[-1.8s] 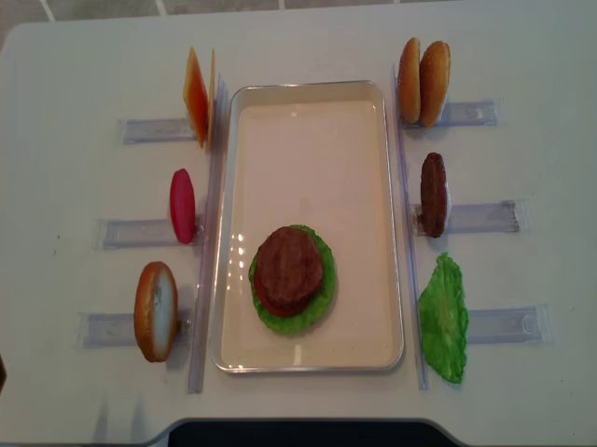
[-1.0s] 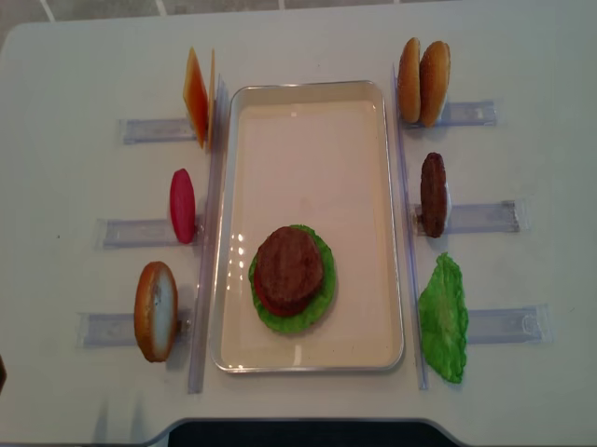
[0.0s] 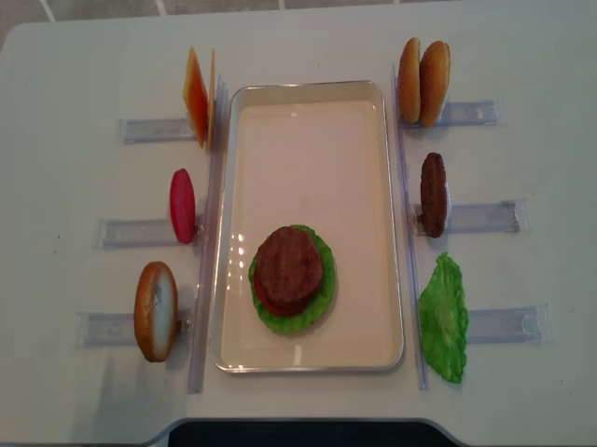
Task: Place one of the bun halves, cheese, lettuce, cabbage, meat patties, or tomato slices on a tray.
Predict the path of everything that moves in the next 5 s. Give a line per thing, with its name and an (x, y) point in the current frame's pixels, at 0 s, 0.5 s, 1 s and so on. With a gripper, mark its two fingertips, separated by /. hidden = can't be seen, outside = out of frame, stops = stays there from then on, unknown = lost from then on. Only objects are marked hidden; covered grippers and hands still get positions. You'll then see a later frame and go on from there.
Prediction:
black robot gripper: outside (17, 138)/(40, 130) (65, 71)/(100, 68) (86, 28)/(120, 26) (119, 38)/(152, 37) (152, 51)/(185, 51) (186, 63)/(218, 65) (191, 74)/(222, 77) (194, 84)/(224, 88) (197, 94)/(226, 99) (197, 102)/(224, 107)

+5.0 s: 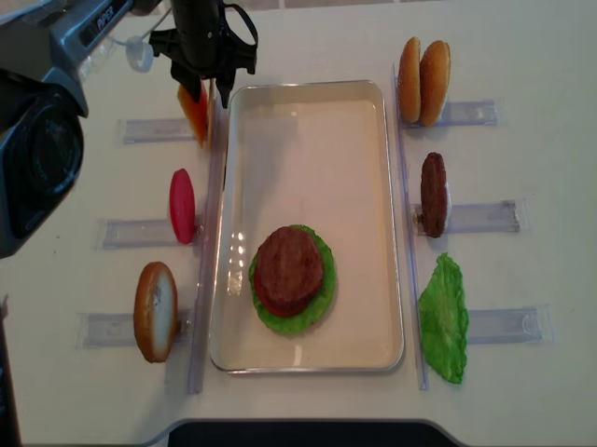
orange cheese slice: (211, 100) (206, 100) (201, 65) (185, 21) (162, 22) (130, 137) (102, 200) (194, 209) (258, 223) (230, 177) (234, 205)
black robot gripper: (197, 102)/(225, 107) (201, 104)/(210, 106) (196, 64)/(203, 67) outside (147, 35)/(155, 37) (125, 142)/(132, 144) (100, 218)/(107, 219) (191, 223)/(198, 220) (256, 235)/(261, 231) (227, 187)/(231, 184) (228, 212)/(232, 210)

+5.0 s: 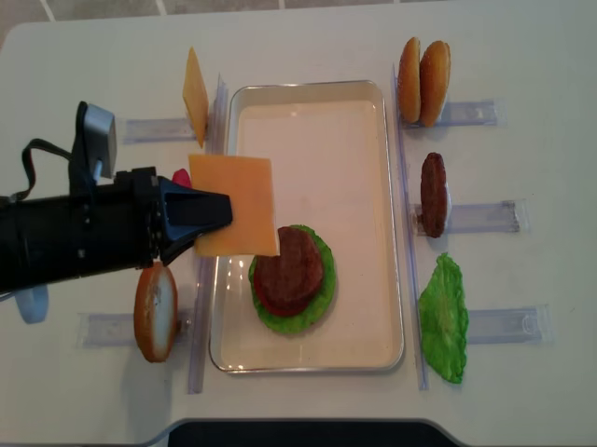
orange cheese slice: (234, 205) (241, 221) (262, 237) (279, 251) (284, 261) (282, 265) (283, 254) (283, 251) (282, 258) stops
black robot gripper: (228, 212)/(232, 210) (234, 227)/(239, 223) (256, 241)/(261, 237) (273, 254)/(278, 250) (277, 264)/(282, 260) (271, 271)/(284, 255) (270, 258)/(286, 235) (268, 256)/(287, 231) (264, 263)/(283, 241) (257, 258)/(277, 240) (233, 244)/(256, 229)

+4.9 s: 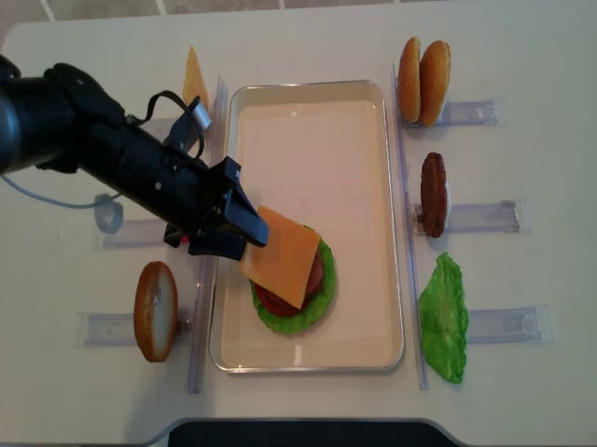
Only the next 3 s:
black robot gripper: (244, 252)/(267, 237) (174, 199)/(201, 188) (104, 147)/(135, 139) (47, 127)/(78, 118) (39, 238)/(57, 209) (31, 350)/(37, 299) (26, 417)/(24, 354)

